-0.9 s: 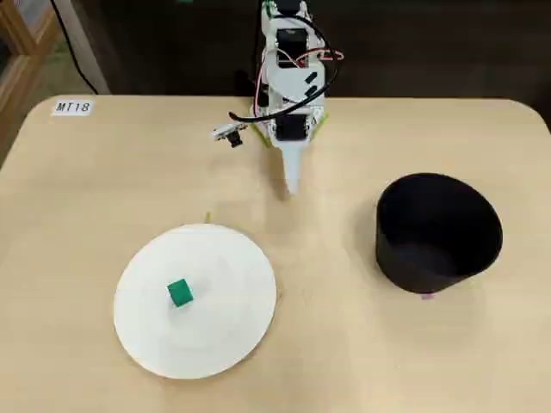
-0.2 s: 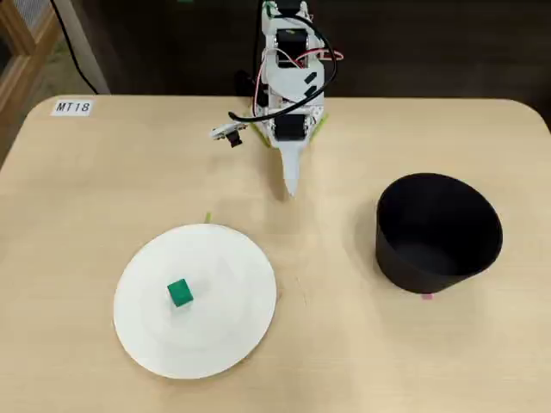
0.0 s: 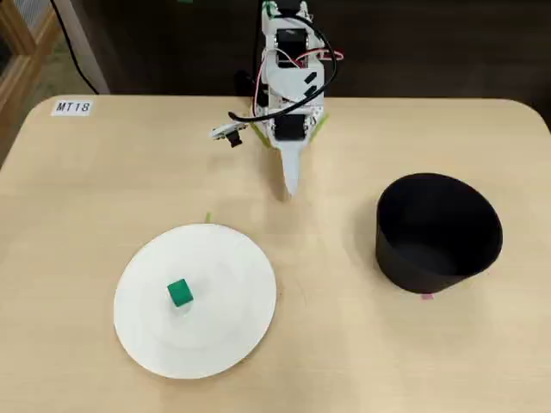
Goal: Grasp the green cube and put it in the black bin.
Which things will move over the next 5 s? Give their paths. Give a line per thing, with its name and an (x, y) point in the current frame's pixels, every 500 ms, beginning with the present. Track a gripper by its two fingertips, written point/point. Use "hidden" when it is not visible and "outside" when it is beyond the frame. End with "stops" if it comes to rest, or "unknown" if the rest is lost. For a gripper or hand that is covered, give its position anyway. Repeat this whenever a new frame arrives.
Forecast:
white robot gripper: (290, 193)/(292, 195) (287, 131)/(288, 134) (246, 191)/(249, 194) (255, 228)/(262, 232) (252, 259)/(264, 263) (196, 271)/(221, 266) (151, 286)/(189, 272) (145, 297)/(191, 277) (155, 299)/(198, 281) (161, 297)/(197, 283) (166, 296)/(195, 284)

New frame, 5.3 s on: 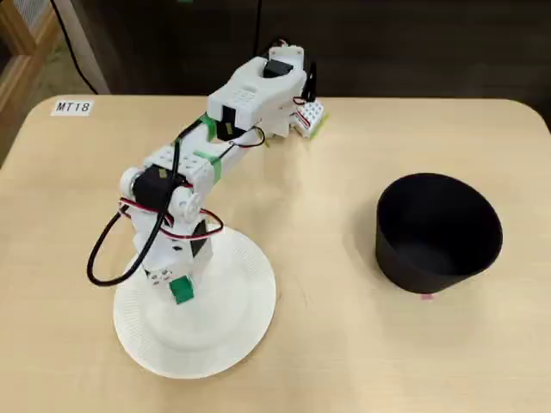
green cube: (182, 290) (236, 247) (408, 197) (439, 216) (435, 230) (433, 238) (431, 243) stops
white robot gripper: (170, 295)/(195, 285) (226, 256)/(243, 246) (399, 192)/(420, 205) (434, 200)/(465, 225) (389, 202)/(412, 220) (335, 198)/(345, 206) (299, 198)/(301, 200) (293, 201)/(295, 204) stops

